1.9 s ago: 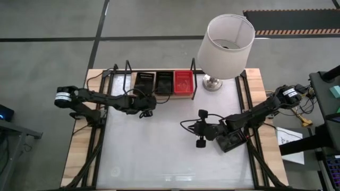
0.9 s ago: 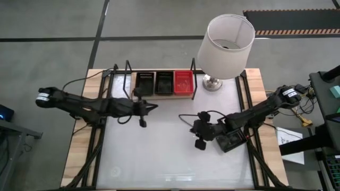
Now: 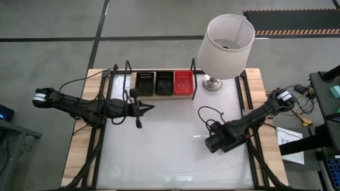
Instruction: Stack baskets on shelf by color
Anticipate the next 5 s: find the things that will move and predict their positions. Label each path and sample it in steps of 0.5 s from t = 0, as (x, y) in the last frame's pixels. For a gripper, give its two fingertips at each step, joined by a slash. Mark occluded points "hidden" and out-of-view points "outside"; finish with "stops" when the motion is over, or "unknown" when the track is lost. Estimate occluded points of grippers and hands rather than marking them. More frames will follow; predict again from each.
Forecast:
black plastic basket: (231, 139) (231, 139) (226, 137) (204, 120) (177, 99) (159, 85) (151, 79) (146, 78) (145, 82) stops
robot's left gripper: (154, 107)/(154, 107) (154, 107)/(154, 107) (153, 106)/(153, 106) (148, 103)/(148, 103) (139, 100)/(139, 100) (135, 99)/(135, 99) (131, 98)/(131, 98) (131, 99)/(131, 99) (131, 99)/(131, 99) (132, 100)/(132, 100) (145, 95)/(145, 95)
robot's right gripper: (218, 144)/(222, 141) (217, 146)/(219, 144) (216, 146)/(216, 146) (192, 146)/(192, 146) (163, 119)/(163, 119) (152, 95)/(152, 95) (143, 90)/(143, 90) (143, 89)/(143, 88) (142, 90)/(143, 86) (151, 99)/(151, 96) (174, 118)/(174, 117)

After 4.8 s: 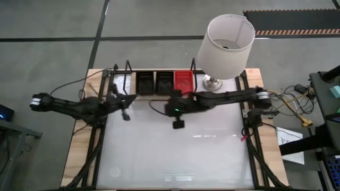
robot's left gripper: (139, 98)/(139, 98) (145, 89)/(145, 89) (143, 91)/(143, 91) (140, 91)/(140, 91) (136, 90)/(136, 90) (146, 99)/(146, 99) (144, 113)/(144, 113) (138, 112)/(138, 112) (139, 113)/(139, 113) (141, 115)/(141, 115) (143, 117)/(143, 117)
robot's right gripper: (165, 109)/(165, 109) (184, 121)/(184, 121) (191, 122)/(191, 122) (191, 122)/(191, 122) (191, 122)/(191, 122) (191, 121)/(191, 121) (204, 106)/(204, 105) (215, 105)/(215, 104) (220, 102)/(220, 102) stops

